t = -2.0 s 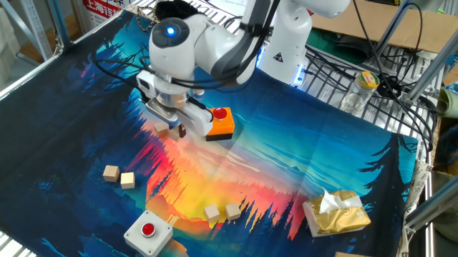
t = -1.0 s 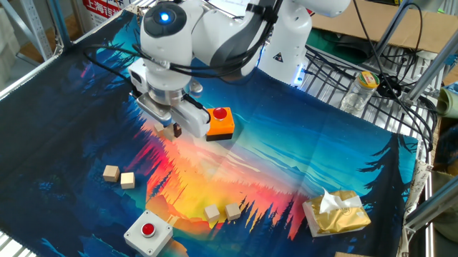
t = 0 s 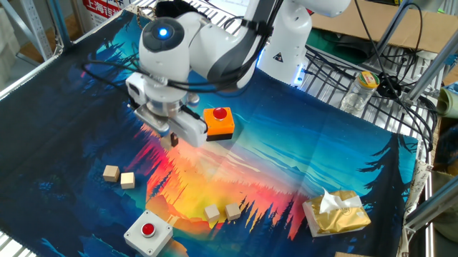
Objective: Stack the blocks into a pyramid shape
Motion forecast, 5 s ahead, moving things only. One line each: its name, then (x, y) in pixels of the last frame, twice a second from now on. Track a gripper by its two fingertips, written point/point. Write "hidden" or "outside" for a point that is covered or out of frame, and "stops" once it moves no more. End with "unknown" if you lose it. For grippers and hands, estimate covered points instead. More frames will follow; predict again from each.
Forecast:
wooden cube: (167, 142) (165, 149) (164, 153) (164, 155) (166, 156) (169, 157) stops
gripper: (166, 138)/(173, 143) (164, 144)/(171, 148) (163, 149)/(170, 153) (162, 151)/(169, 155) (161, 153)/(168, 157) (168, 155)/(175, 159) (169, 153)/(176, 158) (170, 152)/(177, 157) (171, 151)/(178, 157) (171, 153)/(178, 158) (171, 157)/(178, 162)

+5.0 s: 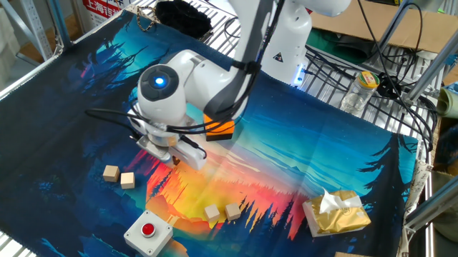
gripper: (168, 157)/(175, 162) (166, 154)/(172, 159) (166, 154)/(173, 158) (167, 154)/(173, 159) (167, 154)/(173, 159) (167, 154)/(174, 159) (167, 154)/(174, 159) (162, 151)/(178, 162) (160, 142)/(183, 159) (163, 133)/(186, 150) (165, 125)/(187, 143)

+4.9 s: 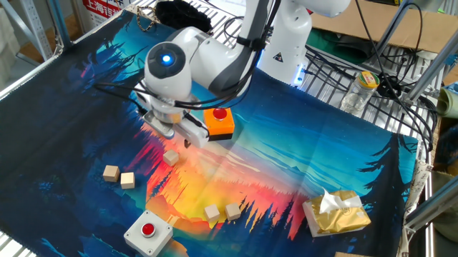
gripper: (164, 128)/(187, 145) (163, 123)/(185, 140) (160, 120)/(182, 137) (161, 120)/(181, 138) (160, 120)/(180, 139) (160, 120)/(180, 139) (160, 120)/(180, 139) (159, 115)/(177, 135) (158, 113)/(174, 133) (156, 114)/(171, 134) (155, 114)/(169, 135)

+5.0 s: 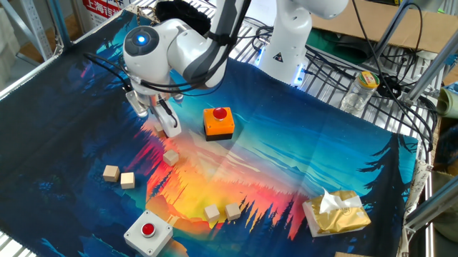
gripper: (155, 114)/(169, 135) (155, 115)/(168, 136) (155, 117)/(168, 138) (155, 117)/(168, 138) (155, 117)/(168, 138) (155, 117)/(168, 138) (165, 124)/(168, 130) (167, 124)/(170, 130) stops

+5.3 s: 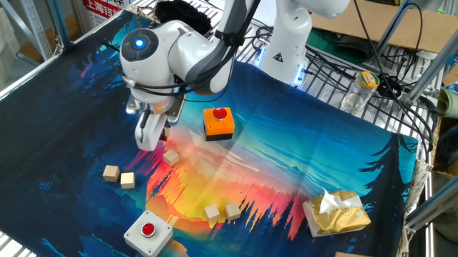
wooden cube: (162, 132) (160, 136) (159, 142) (158, 147) (159, 150) (159, 153) (160, 153) (164, 152) stops
gripper: (167, 130)/(164, 137) (165, 134)/(161, 140) (162, 139)/(157, 145) (161, 146)/(154, 151) (162, 151)/(154, 155) (162, 153)/(155, 157) (163, 152)/(156, 156) (166, 150)/(160, 155) stops

